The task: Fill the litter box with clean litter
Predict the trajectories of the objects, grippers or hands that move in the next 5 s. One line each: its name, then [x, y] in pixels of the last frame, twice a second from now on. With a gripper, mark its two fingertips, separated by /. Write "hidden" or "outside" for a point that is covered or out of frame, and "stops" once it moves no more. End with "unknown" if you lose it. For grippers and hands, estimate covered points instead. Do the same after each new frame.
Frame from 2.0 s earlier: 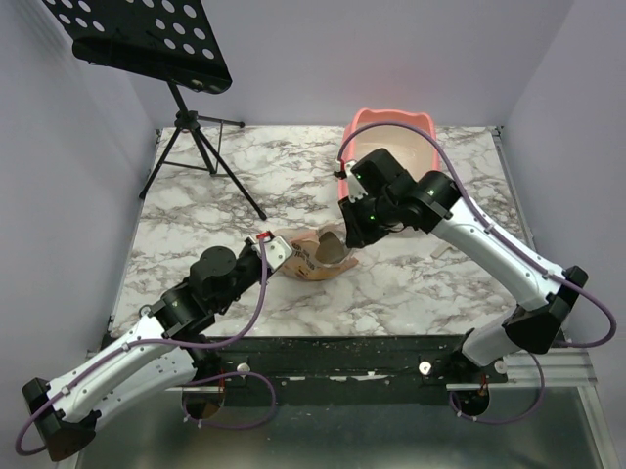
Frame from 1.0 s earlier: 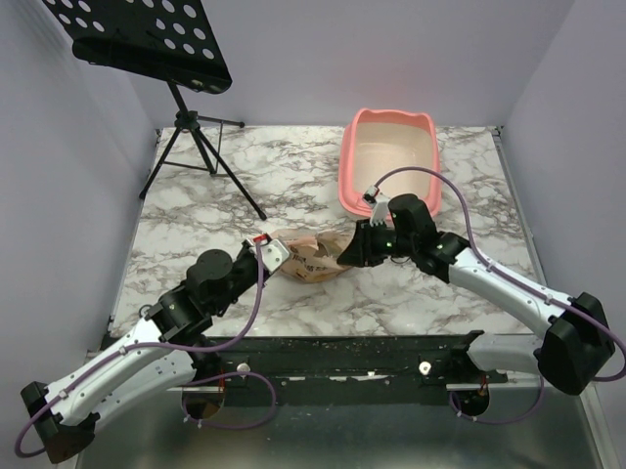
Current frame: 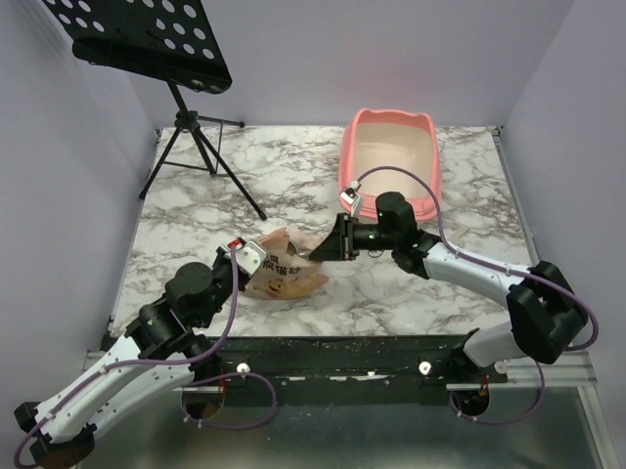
tan cat litter bag: [285, 265] [290, 269] [292, 270] stops
metal scoop: [305, 253] [313, 255] [323, 256] [330, 257] [338, 259] [344, 261] [345, 265] [343, 263] [344, 260] [348, 231] [366, 184]
robot's left gripper: [259, 245]/[259, 245] [276, 255]/[276, 255] [286, 258]/[286, 258] [301, 265]/[301, 265] [303, 267]/[303, 267] [297, 262]/[297, 262] [287, 258]/[287, 258] [271, 252]/[271, 252] [264, 249]/[264, 249] stops
robot's right gripper: [310, 256]/[313, 256] [327, 256]/[329, 257] [344, 259]/[347, 260] [356, 264]/[359, 266] [358, 262]/[361, 264] [365, 265]/[368, 267] [366, 271]/[368, 274] [371, 273]/[372, 274] [374, 273]/[374, 275] [377, 246]/[378, 249] [387, 204]/[388, 208]

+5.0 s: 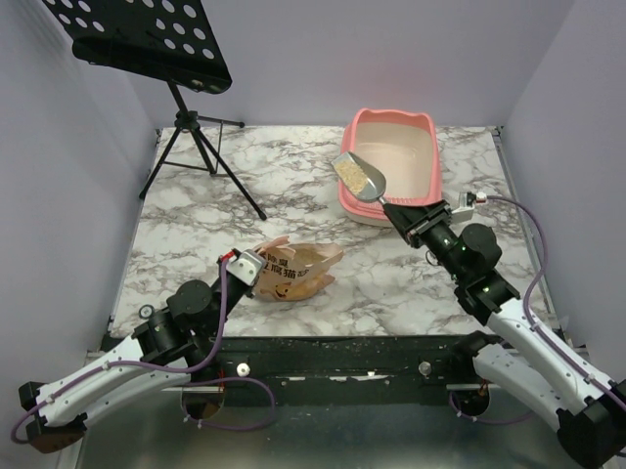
metal scoop: [366, 184] [400, 176] [414, 166] [409, 165] [399, 162] [377, 184] [356, 235] [349, 240] [338, 248] [327, 254] [319, 258]
robot's left gripper: [264, 249]/[264, 249] [264, 248]/[264, 248] [266, 247]/[266, 247] [266, 247]/[266, 247] [265, 247]/[265, 247] [267, 248]/[267, 248] [267, 248]/[267, 248] [269, 248]/[269, 248] [274, 250]/[274, 250] [281, 254]/[281, 254] [283, 256]/[283, 256]
robot's right gripper: [387, 203]/[388, 207] [416, 188]/[418, 193] [417, 173]/[423, 176] [406, 175]/[413, 174] [409, 172]/[417, 170] [386, 198]/[393, 195] [383, 242]/[388, 236] [377, 246]/[381, 240] [363, 251]/[367, 244] [345, 257]/[347, 250] [331, 259]/[336, 254]

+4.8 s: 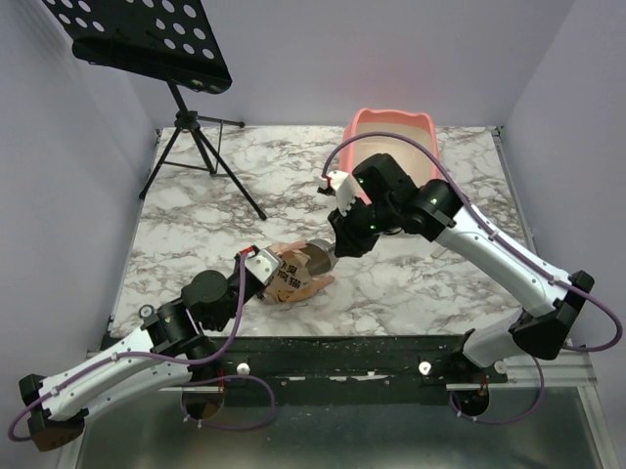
metal scoop: [322, 254] [316, 264] hidden [317, 274] [332, 272] [340, 276] [345, 272] [347, 270] [347, 262] [359, 221] [369, 189]
robot's left gripper: [282, 255]/[282, 255] [284, 257]/[284, 257] [287, 260]/[287, 260] [290, 261]/[290, 261] [298, 264]/[298, 264] [301, 264]/[301, 264] [294, 262]/[294, 262] [286, 258]/[286, 258] [278, 255]/[278, 255] [272, 252]/[272, 252] [272, 253]/[272, 253]
robot's right gripper: [337, 252]/[341, 246] [324, 273]/[328, 269] [325, 279]/[328, 278] [337, 281]/[339, 280] [355, 277]/[356, 278] [365, 284]/[366, 285] [372, 286]/[373, 287] [376, 289]/[377, 290] [375, 281]/[375, 283] [390, 242]/[390, 244] [390, 191]/[392, 196]

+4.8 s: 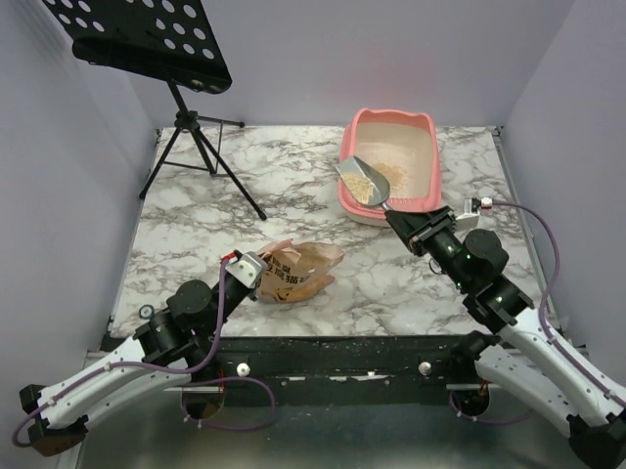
metal scoop: [369, 189] hidden hidden hidden [394, 164] [361, 209] [343, 240] [336, 250] [326, 258] [321, 258] hidden
robot's left gripper: [272, 253]/[272, 253] [272, 253]/[272, 253] [273, 253]/[273, 253] [274, 252]/[274, 252] [275, 252]/[275, 252] [275, 252]/[275, 252] [275, 252]/[275, 252] [275, 252]/[275, 252] [280, 253]/[280, 253] [290, 258]/[290, 258] [300, 263]/[300, 263]
robot's right gripper: [389, 210]/[390, 214] [408, 179]/[411, 184] [405, 164]/[411, 167] [404, 165]/[412, 165] [405, 165]/[413, 163] [378, 228]/[383, 224] [376, 246]/[379, 240] [363, 257]/[367, 251] [342, 256]/[346, 251] [330, 267]/[335, 264] [325, 287]/[328, 286]

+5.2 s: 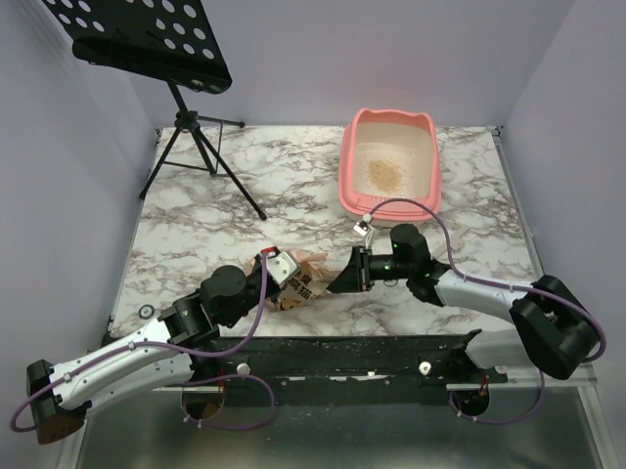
metal scoop: hidden [323, 280] [331, 279] [337, 278] [341, 275] [346, 258] [352, 236] [385, 183] [403, 157] [407, 151] [402, 165]
robot's left gripper: [300, 263]/[300, 263] [297, 264]/[297, 264] [296, 263]/[296, 263] [296, 263]/[296, 263] [294, 262]/[294, 262] [279, 251]/[279, 251] [268, 247]/[268, 247] stops
robot's right gripper: [327, 290]/[329, 289] [333, 292]/[333, 292] [347, 296]/[346, 296] [358, 293]/[358, 294] [363, 295]/[363, 296] [369, 289]/[369, 290] [376, 264]/[377, 267] [383, 201]/[386, 205] [411, 172]/[415, 177] [407, 169]/[414, 171] [409, 180]/[416, 179]

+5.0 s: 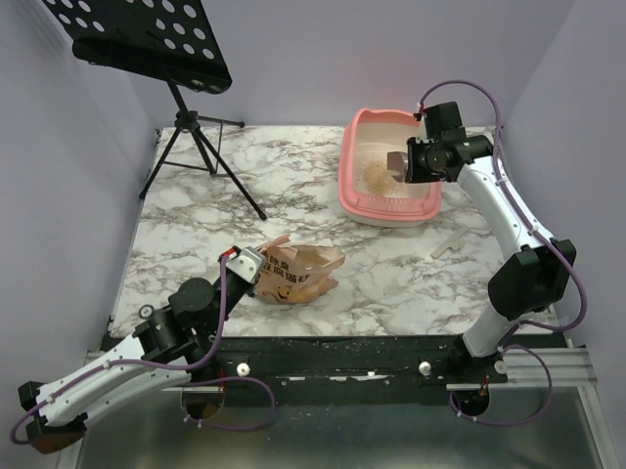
metal scoop: [402, 165] [401, 168] [395, 190] [374, 252] [359, 245] stops
robot's right gripper: [409, 180]/[416, 179] [410, 182]/[417, 181] [410, 206]/[417, 204] [387, 270]/[393, 269] [370, 257]/[375, 257] [362, 239]/[379, 239] [345, 257]/[357, 242] [339, 263]/[344, 238] [334, 278]/[333, 252] [325, 275]/[323, 254] [323, 261]/[323, 261]

